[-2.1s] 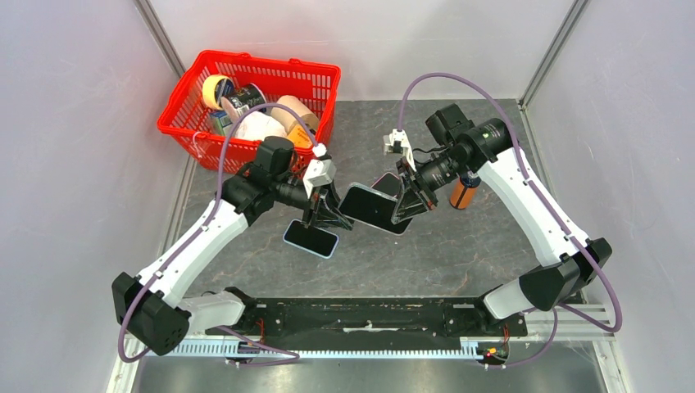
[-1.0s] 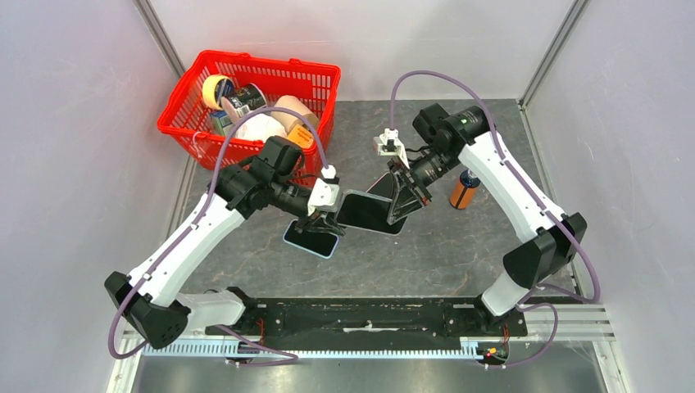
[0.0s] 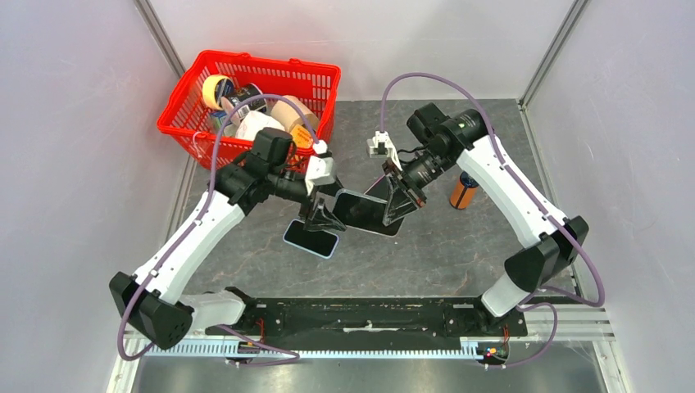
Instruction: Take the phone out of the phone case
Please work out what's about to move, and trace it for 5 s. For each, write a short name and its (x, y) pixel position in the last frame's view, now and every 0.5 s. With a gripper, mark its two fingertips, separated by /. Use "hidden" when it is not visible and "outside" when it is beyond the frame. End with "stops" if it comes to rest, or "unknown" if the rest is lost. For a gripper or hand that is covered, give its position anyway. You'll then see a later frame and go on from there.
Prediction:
robot's left gripper: (352, 200)/(347, 227) (351, 208)/(348, 225) (351, 212)/(349, 222) (351, 216)/(349, 222) (349, 219)/(349, 219) (348, 218)/(348, 220) (349, 227)/(348, 230) (347, 232)/(346, 236) (344, 236)/(343, 239) (342, 233)/(341, 235) (341, 208)/(339, 224)

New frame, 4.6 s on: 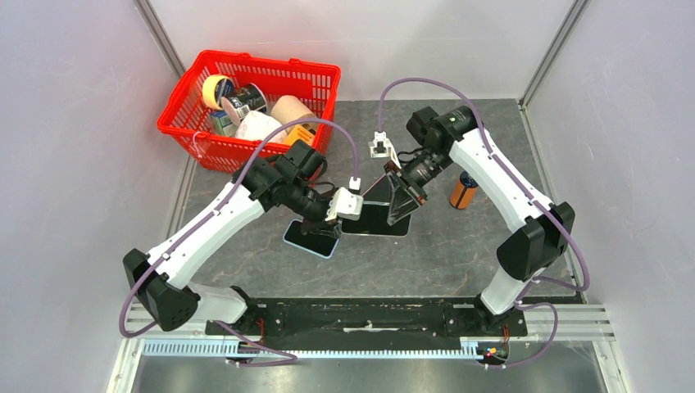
black phone in clear case: (376, 218) (373, 219) (373, 218) (372, 218) (372, 219) (371, 219) (371, 219) (379, 229) (387, 238) (389, 241) (393, 244)
robot's left gripper: (342, 234)/(342, 236) (338, 198)/(336, 222) (318, 169)/(323, 192) (342, 173)/(344, 185) (348, 190)/(347, 198) (349, 201)/(348, 205) (349, 203)/(349, 204) (356, 215)/(355, 216) (363, 223)/(362, 225) (365, 227)/(364, 228) (369, 232)/(368, 233)
robot's right gripper: (386, 222)/(385, 220) (384, 222)/(383, 221) (387, 221)/(387, 219) (384, 222)/(384, 219) (383, 222)/(383, 220) (383, 222)/(383, 220) (383, 222)/(383, 220) (389, 232)/(389, 230) (398, 240)/(398, 238) (400, 244)/(400, 241) (404, 246)/(404, 244)

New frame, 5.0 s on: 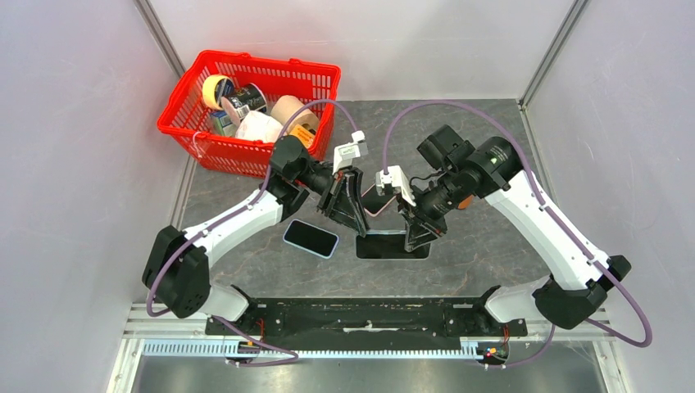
black phone in clear case: (393, 244) (396, 246) (399, 248) (401, 247) (399, 246) (391, 235) (383, 213) (373, 187) (364, 176) (363, 180) (363, 185)
robot's left gripper: (369, 232)/(368, 233) (373, 235)/(371, 236) (375, 237)/(374, 238) (379, 235)/(378, 236) (381, 236)/(379, 236) (386, 219)/(383, 220) (345, 158)/(337, 168) (330, 149)/(332, 158) (337, 160)/(336, 169) (343, 161)/(341, 167) (345, 159)/(343, 163)
robot's right gripper: (404, 246)/(404, 244) (407, 248)/(407, 245) (410, 250)/(409, 247) (413, 249)/(413, 246) (411, 247)/(410, 244) (394, 239)/(394, 236) (393, 215)/(393, 213) (383, 190)/(383, 188) (372, 182)/(373, 180) (371, 185)/(372, 183) (371, 189)/(372, 187)

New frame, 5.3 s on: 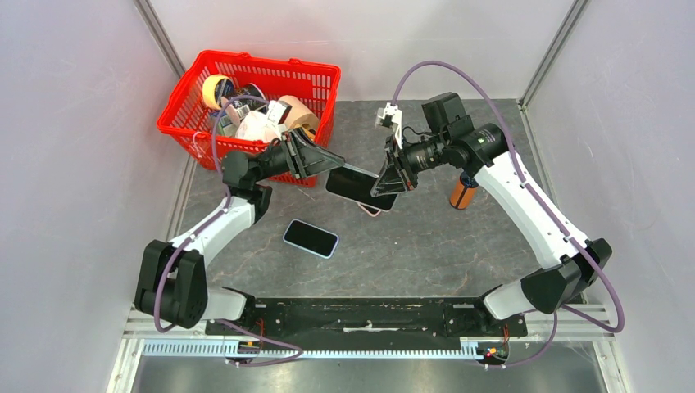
black phone in clear case: (363, 188) (364, 190) (370, 198) (378, 203) (382, 203) (385, 204) (386, 204) (391, 204) (392, 206) (392, 208) (393, 212)
robot's left gripper: (345, 159)/(344, 160) (346, 163)/(346, 164) (351, 174)/(351, 174) (357, 183)/(357, 182) (363, 182)/(363, 182) (367, 183)/(367, 183) (368, 182)/(368, 182) (368, 195)/(368, 195) (367, 198)/(367, 198) (369, 205)/(368, 206) (372, 216)/(371, 217)
robot's right gripper: (372, 191)/(372, 189) (374, 194)/(374, 192) (380, 201)/(380, 199) (387, 206)/(387, 204) (391, 207)/(391, 204) (393, 209)/(394, 206) (392, 208)/(393, 206) (390, 203)/(390, 201) (386, 199)/(387, 197) (387, 202)/(388, 200) (386, 205)/(387, 204)

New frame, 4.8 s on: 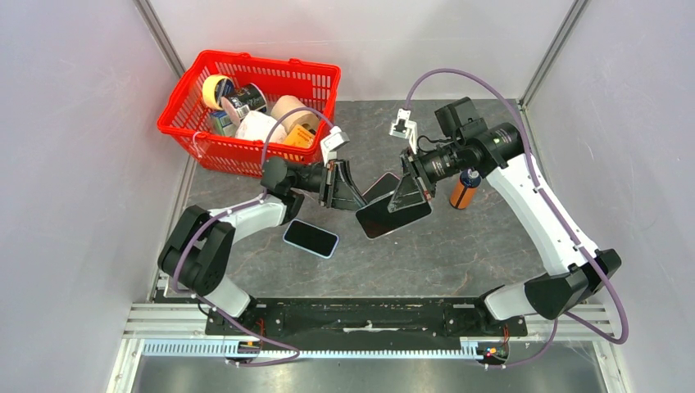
black phone in clear case: (393, 212) (392, 214) (391, 214) (392, 217) (390, 219) (379, 210) (370, 202) (366, 192) (361, 183) (358, 176) (356, 171)
robot's left gripper: (371, 211)/(370, 212) (372, 219)/(371, 220) (375, 224)/(375, 224) (375, 222)/(375, 222) (371, 226)/(371, 225) (365, 220)/(365, 220) (356, 207)/(356, 207) (354, 181)/(354, 181) (354, 184)/(355, 184) (357, 183)/(357, 183) (362, 179)/(362, 178)
robot's right gripper: (388, 204)/(388, 203) (385, 206)/(386, 205) (385, 206)/(386, 205) (384, 200)/(388, 197) (383, 163)/(394, 155) (376, 175)/(384, 159) (367, 188)/(383, 169) (358, 194)/(378, 177) (356, 193)/(376, 177) (356, 189)/(376, 174) (361, 183)/(377, 171)

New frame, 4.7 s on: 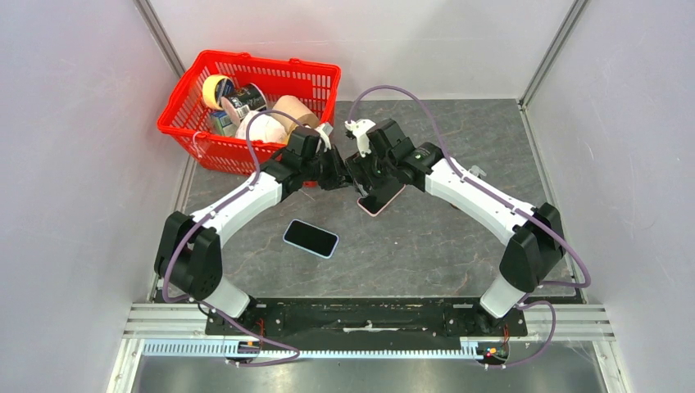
black phone in clear case: (357, 174) (354, 169) (362, 186) (370, 203) (376, 217) (376, 224) (373, 231) (366, 237) (368, 247) stops
robot's left gripper: (358, 182)/(359, 182) (363, 177)/(364, 177) (361, 194)/(361, 193) (359, 212)/(359, 213) (358, 218)/(359, 218) (358, 222)/(359, 222) (355, 227)/(355, 228) (351, 232)/(351, 233) (353, 243)/(354, 244) (353, 248)/(353, 248) (352, 249)/(352, 249)
robot's right gripper: (358, 187)/(377, 173) (363, 183)/(377, 169) (361, 188)/(374, 164) (369, 221)/(368, 192) (363, 237)/(359, 210) (360, 238)/(355, 213) (358, 237)/(355, 222) (353, 239)/(352, 230) (357, 250)/(356, 242) (358, 257)/(356, 249) (359, 261)/(356, 249)

